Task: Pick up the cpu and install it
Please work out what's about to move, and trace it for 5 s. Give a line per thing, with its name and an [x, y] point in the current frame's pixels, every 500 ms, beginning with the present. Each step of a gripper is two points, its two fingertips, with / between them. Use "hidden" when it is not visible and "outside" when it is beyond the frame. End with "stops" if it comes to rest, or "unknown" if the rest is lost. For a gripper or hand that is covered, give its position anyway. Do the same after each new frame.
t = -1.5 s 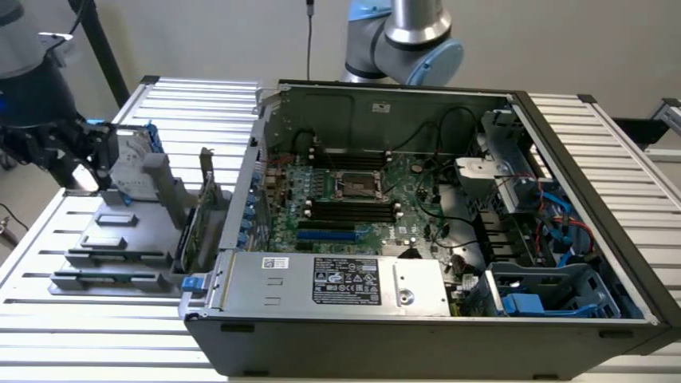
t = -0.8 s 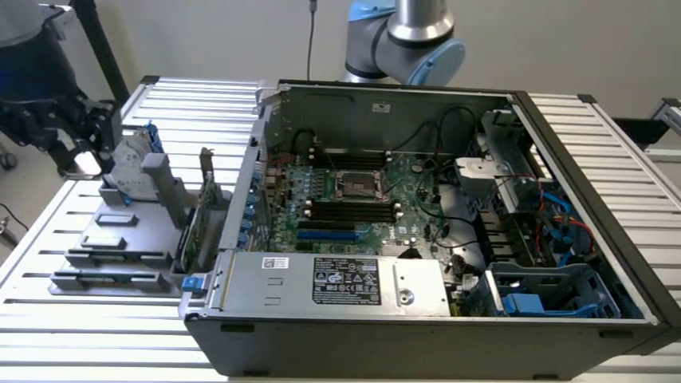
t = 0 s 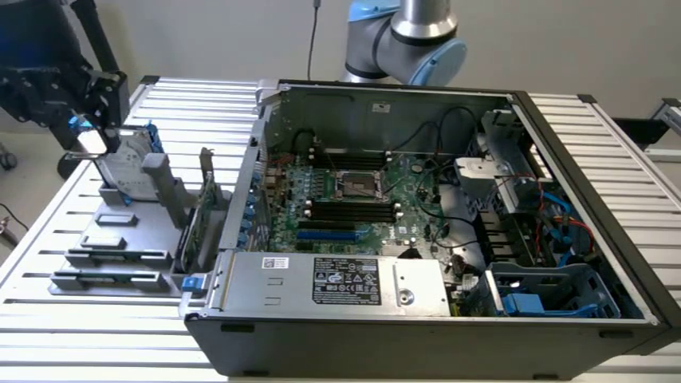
silver square CPU: [90, 144] [103, 132] [116, 121] [129, 110] [146, 103] [166, 104] [187, 105] [208, 105] [229, 106] [249, 108] [270, 111]
gripper: [117, 152]/[79, 150] [128, 138]/[88, 136] [140, 123]/[99, 121] [155, 114]/[113, 111] [174, 113]/[133, 110] [194, 114]/[153, 111] [214, 114]/[173, 111] [235, 115]/[194, 112] [254, 115]/[214, 112] [275, 117]/[235, 114] [295, 120]/[257, 118]

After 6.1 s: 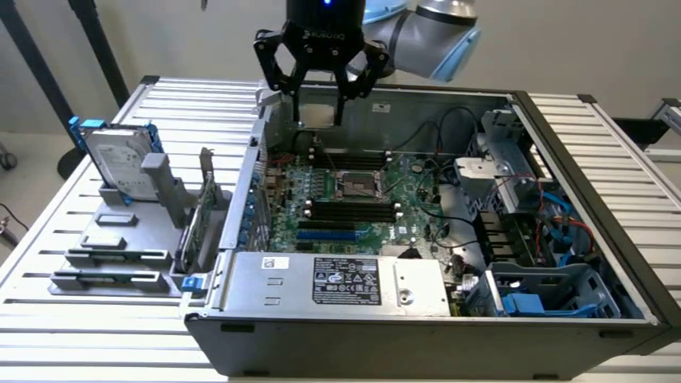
silver square CPU: [316, 116] [335, 117] [346, 117] [354, 116] [359, 115] [360, 115] [360, 116] [362, 120] [365, 124] stops
gripper: [336, 125]/[300, 123] [353, 126]/[319, 124] [364, 126]/[331, 124] [370, 124]/[338, 122] [373, 123]/[343, 121] [374, 123]/[344, 121] [374, 124]/[345, 122] [376, 128]/[348, 126] [378, 133]/[350, 131] stops

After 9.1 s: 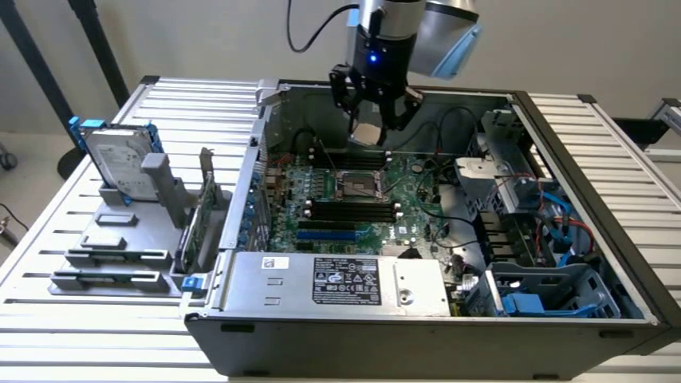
silver square CPU: [366, 135] [366, 137] [366, 139] [366, 142] [367, 144] [367, 146] [368, 149] [368, 150] [368, 153] stops
gripper: [379, 145]/[354, 136] [379, 148]/[355, 137] [379, 151]/[356, 138] [378, 153]/[357, 140] [378, 156]/[358, 142] [377, 159]/[360, 144] [377, 162]/[361, 145] [376, 164]/[363, 147] [376, 167]/[364, 149] stops

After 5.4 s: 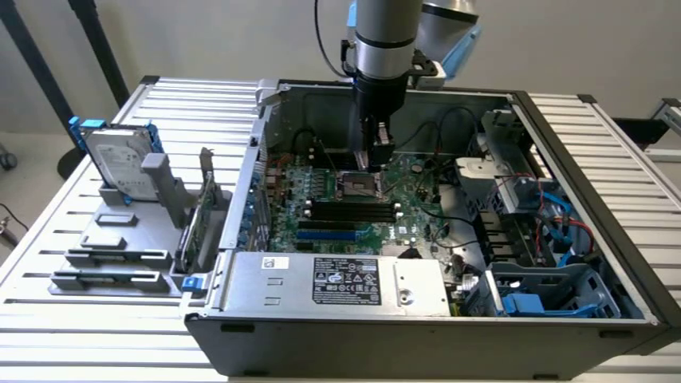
silver square CPU: [368, 159] [368, 161] [367, 163] [365, 166] [362, 168] [360, 171] [360, 174] stops
gripper: [373, 174]/[368, 155] [372, 176]/[369, 157] [369, 178]/[367, 160] [361, 180]/[360, 162] [359, 184]/[358, 165] [359, 185]/[358, 166] [359, 187]/[358, 168] stops

